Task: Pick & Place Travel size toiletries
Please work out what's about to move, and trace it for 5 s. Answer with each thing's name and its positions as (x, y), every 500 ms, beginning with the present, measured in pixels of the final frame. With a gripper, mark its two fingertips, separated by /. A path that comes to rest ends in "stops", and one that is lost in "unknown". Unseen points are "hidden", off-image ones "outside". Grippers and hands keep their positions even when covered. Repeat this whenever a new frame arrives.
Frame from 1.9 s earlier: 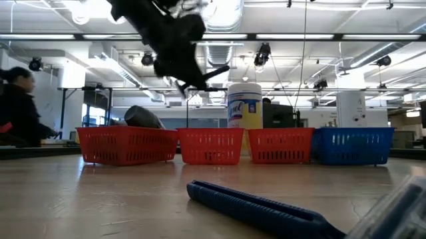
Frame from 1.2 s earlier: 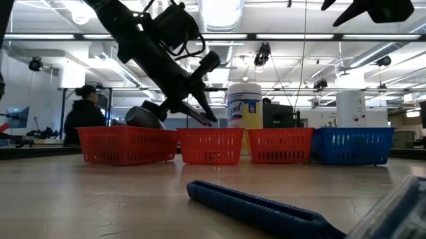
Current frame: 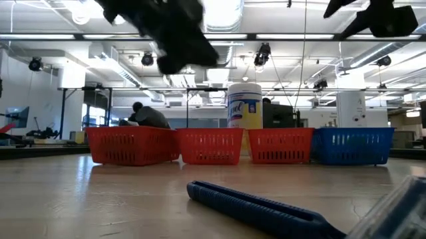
blue razor with clear cap: (316, 212) (316, 212) (319, 212) (323, 212) (269, 124) (220, 91) (222, 128) (217, 146) (214, 156) stops
robot's left gripper: (215, 69)/(218, 62) (125, 23)/(119, 14) (66, 13)/outside (65, 18)/(53, 4) (76, 21)/(65, 9) (86, 24)/(77, 14) (94, 27)/(86, 18) (95, 27)/(87, 18) outside (166, 10)/(163, 0) (145, 51)/(147, 47)
robot's right gripper: (326, 22)/(338, 40) (289, 43)/(311, 68) (231, 144)/(280, 160) outside (232, 64)/(232, 64) (211, 107)/(211, 107) (219, 126)/(223, 127) (204, 103)/(224, 110) (193, 25)/(213, 47) (191, 26)/(202, 44) (246, 42)/(252, 50)

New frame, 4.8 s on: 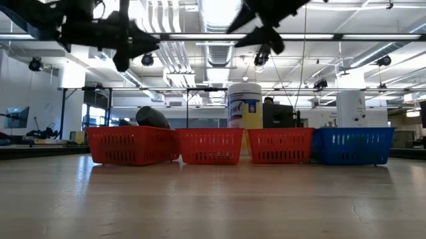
robot's left gripper: (160, 42)/(161, 37) (129, 57)/(132, 54) (125, 61)/(128, 57) (111, 61)/(113, 57) (92, 59)/(95, 56) (93, 71)/(95, 67) (78, 75)/(82, 72) (46, 87)/(53, 85) stops
robot's right gripper: (224, 35)/(231, 46) (277, 42)/(284, 46) (319, 22)/(331, 23) (348, 23)/(364, 25) (401, 49)/outside (393, 97)/(425, 93) (390, 83)/(424, 79) (392, 82)/(421, 78) (394, 82)/(419, 79) (394, 75)/(415, 74) (362, 57)/(377, 58)

